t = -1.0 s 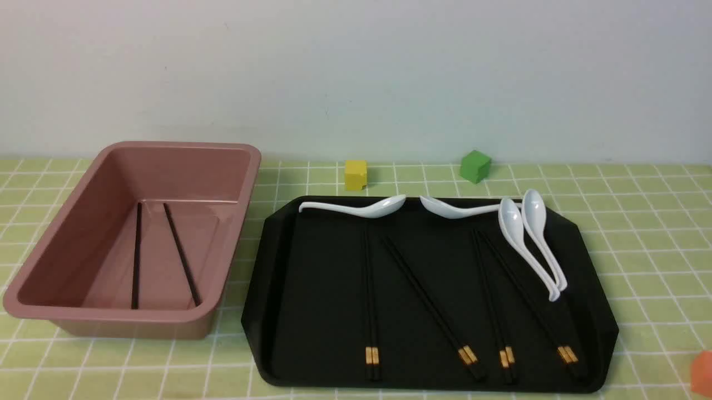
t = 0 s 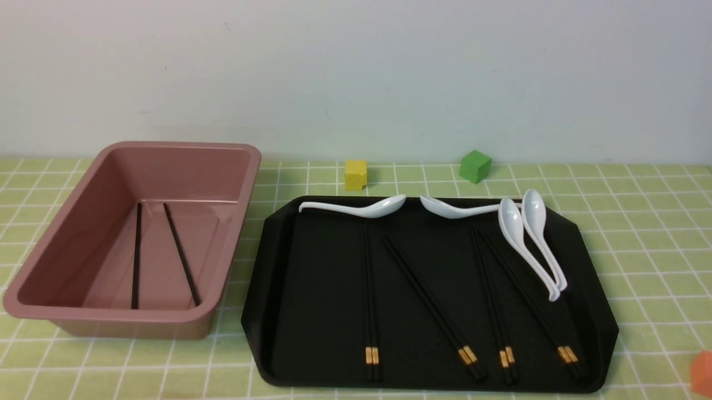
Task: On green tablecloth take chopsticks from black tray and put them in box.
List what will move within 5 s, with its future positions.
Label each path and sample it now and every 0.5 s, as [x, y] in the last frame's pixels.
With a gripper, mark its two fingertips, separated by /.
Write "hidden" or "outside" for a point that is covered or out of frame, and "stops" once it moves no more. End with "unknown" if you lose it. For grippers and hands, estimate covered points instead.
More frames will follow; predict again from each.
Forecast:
pair of black chopsticks with gold bands: [370, 302] [370, 302] [370, 302] [370, 302] [370, 302] [367, 296] [257, 173] [157, 225] [172, 256] stops
robot's left gripper: outside [21, 358]/[18, 354] [143, 370]/[143, 370] [320, 341]/[338, 338] [359, 332]/[386, 329] [368, 335]/[379, 334] [197, 171]/[212, 168] [156, 250]/[169, 247] [133, 226]/[145, 225] [58, 263]/[58, 263] outside

